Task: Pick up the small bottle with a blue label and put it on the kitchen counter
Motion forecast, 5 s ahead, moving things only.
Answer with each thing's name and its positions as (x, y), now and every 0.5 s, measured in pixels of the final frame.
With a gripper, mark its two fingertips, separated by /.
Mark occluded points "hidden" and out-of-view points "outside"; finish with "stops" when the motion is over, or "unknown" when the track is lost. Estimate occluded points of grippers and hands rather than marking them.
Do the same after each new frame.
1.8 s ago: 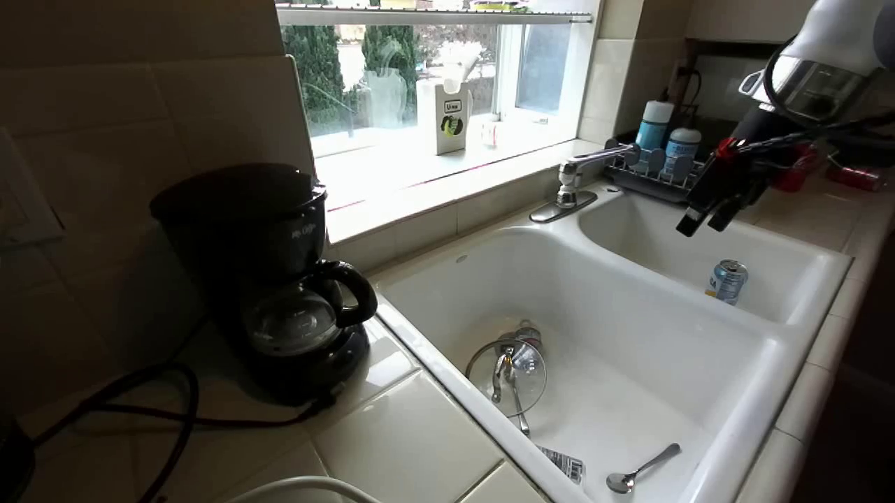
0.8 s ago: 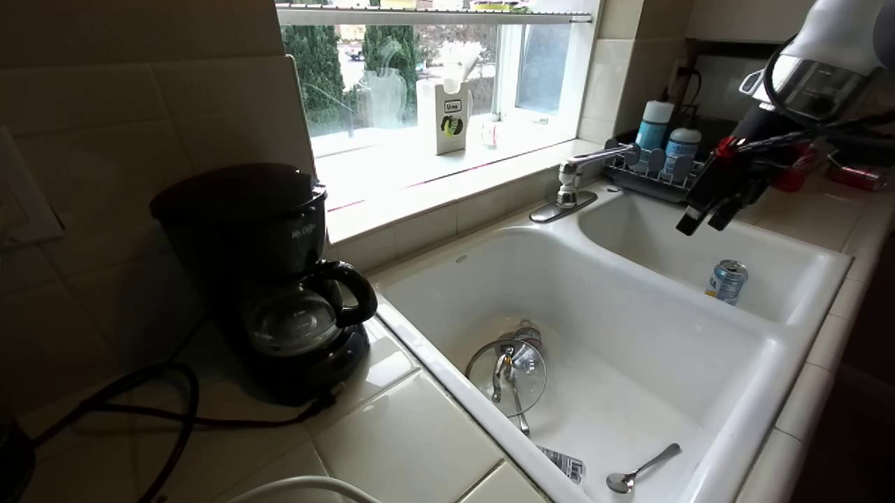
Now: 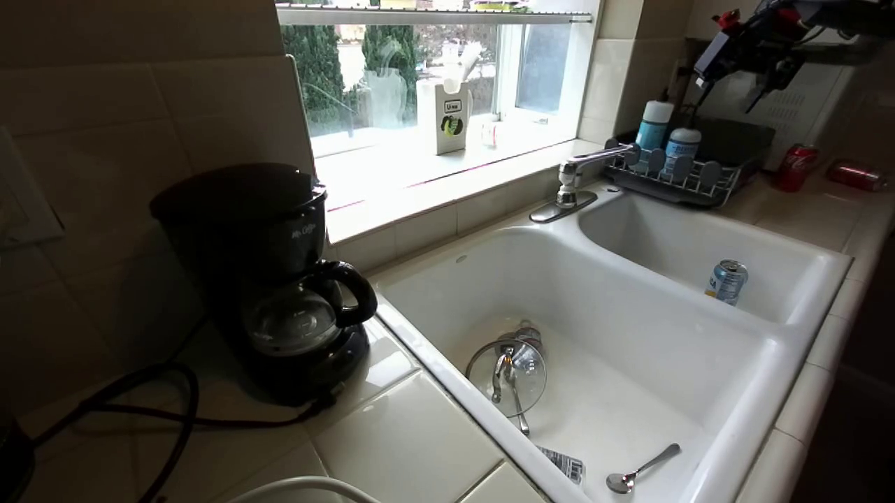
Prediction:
gripper: (740, 112)/(696, 106) (735, 105)/(688, 101) (734, 110)/(686, 108) (734, 109)/(686, 106) (737, 100)/(688, 95) (736, 100)/(692, 93) (738, 105)/(696, 97) (729, 114)/(697, 102) (725, 117)/(706, 103) (716, 118)/(697, 104) (713, 123)/(693, 109)

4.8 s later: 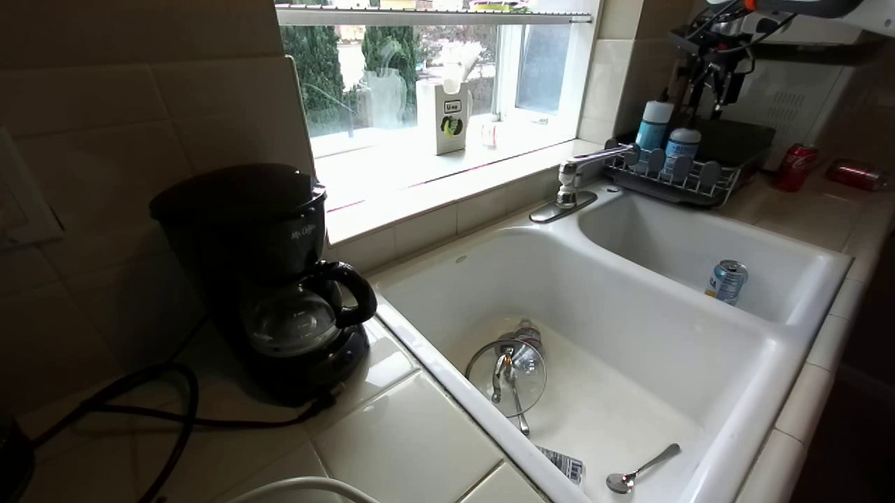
small pump bottle with blue label: (680, 152) (680, 152) (680, 152) (680, 152) (680, 152) (680, 152) (680, 152) (680, 152) (681, 148) (684, 140) (700, 128)
gripper: (714, 121)/(695, 107) (712, 125)/(693, 112) (711, 126)/(697, 117) (709, 124)/(690, 114) (704, 128)/(686, 119) (699, 128)/(686, 121) (696, 127)/(685, 121) (698, 133)/(676, 120) (691, 132)/(682, 126) (692, 129)/(683, 124) (716, 103)/(705, 99)

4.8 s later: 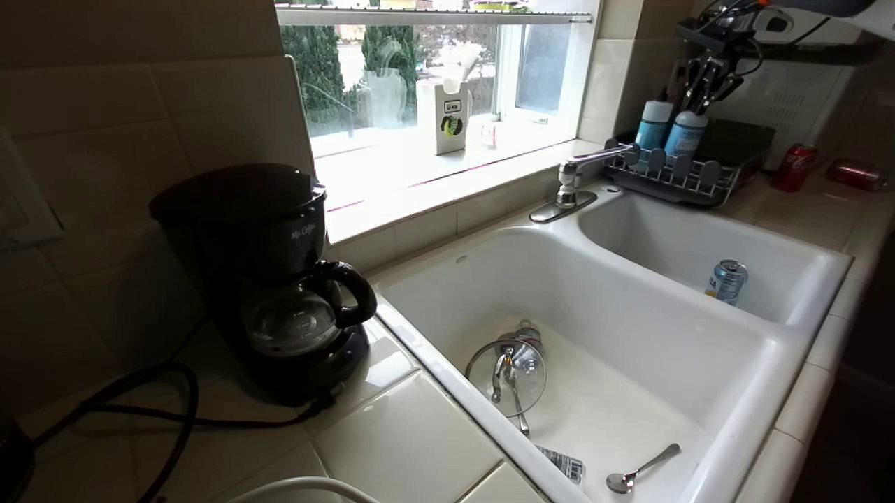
small pump bottle with blue label: (685, 136) (722, 117) (751, 109) (761, 121) (780, 131) (791, 152) (790, 168) (785, 176) (779, 182) (772, 188) (768, 193)
gripper: (701, 115)/(691, 109) (744, 86)/(732, 82) (771, 83)/(756, 80) (780, 94)/(763, 91) (801, 103)/(782, 102) (815, 125)/(795, 123) (816, 146)/(797, 143) (814, 145)/(795, 142) (803, 157)/(785, 154) (791, 171)/(774, 168) (788, 173)/(772, 169)

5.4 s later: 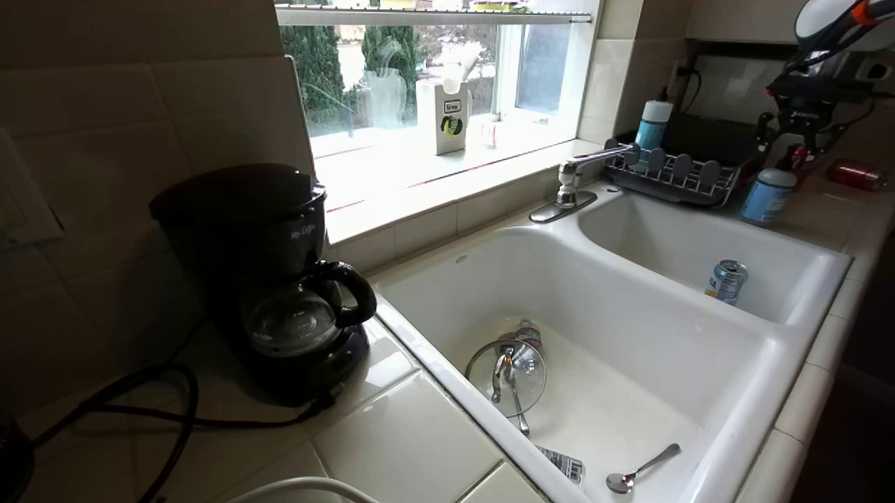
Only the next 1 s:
gripper: (797, 171)/(764, 164) (830, 151)/(775, 143) (870, 125)/(811, 124)

